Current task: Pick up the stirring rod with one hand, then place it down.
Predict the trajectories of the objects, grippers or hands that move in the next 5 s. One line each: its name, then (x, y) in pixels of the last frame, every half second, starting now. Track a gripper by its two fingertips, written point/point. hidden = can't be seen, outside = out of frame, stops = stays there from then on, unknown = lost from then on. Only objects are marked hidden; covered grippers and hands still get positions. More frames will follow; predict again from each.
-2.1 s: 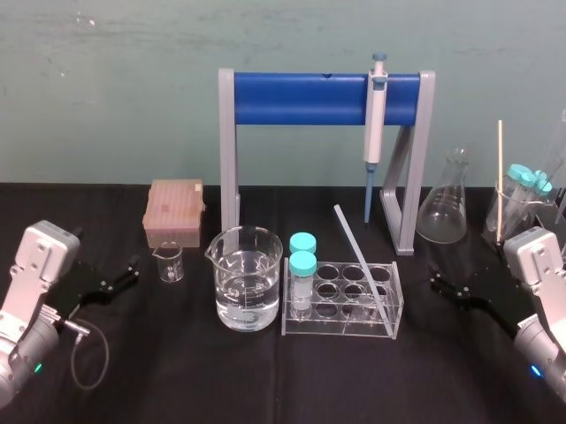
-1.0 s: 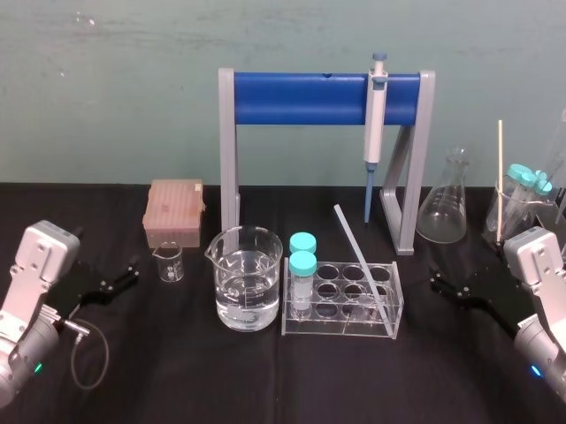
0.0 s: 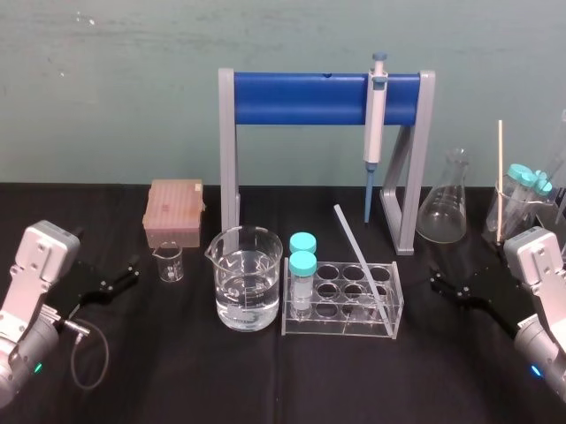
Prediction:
white stirring rod: (363, 270) (363, 270) (363, 270) (363, 270) (363, 270) (363, 270) (363, 270) (363, 270) (363, 270) (364, 264) (366, 214)
robot's right gripper: (430, 265)/(478, 240) (434, 262)/(483, 238) (428, 208)/(478, 182) (344, 217)/(385, 181) (323, 237)/(360, 207) (321, 248)/(358, 223) (321, 248)/(358, 224) (326, 243)/(351, 226) (337, 238)/(345, 233) (341, 237)/(344, 234) (346, 173)/(349, 170)

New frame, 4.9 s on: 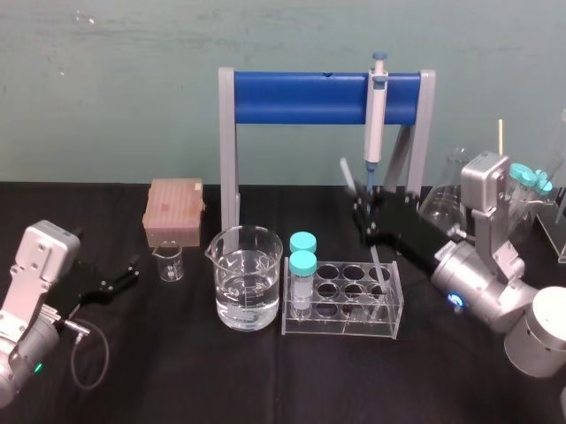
white stirring rod: (364, 225) (373, 167) (383, 191) stops
robot's right gripper: (344, 191)/(348, 189) (363, 133)/(367, 130) (375, 157)/(380, 155) stops

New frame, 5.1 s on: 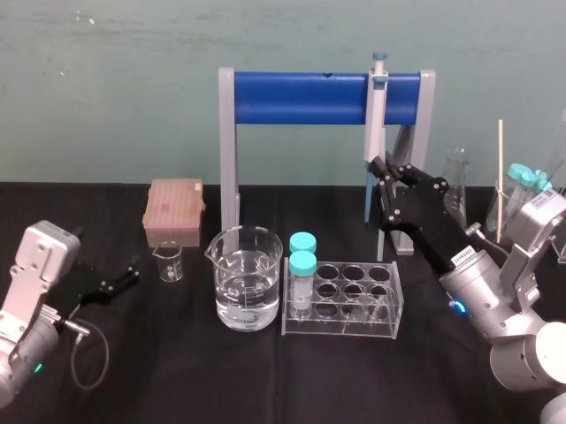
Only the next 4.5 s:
white stirring rod: (381, 194) (379, 212) (380, 225) (377, 237) (373, 248) (371, 257) (367, 263) (364, 269) stops
robot's right gripper: (373, 161)/(377, 158) (370, 177)/(374, 175) (369, 190)/(373, 187) (366, 200)/(370, 197) (359, 218)/(362, 216) (358, 223)/(362, 220) (354, 223)/(363, 217) (343, 228)/(370, 209) (343, 218)/(383, 191) (400, 191)/(449, 176)

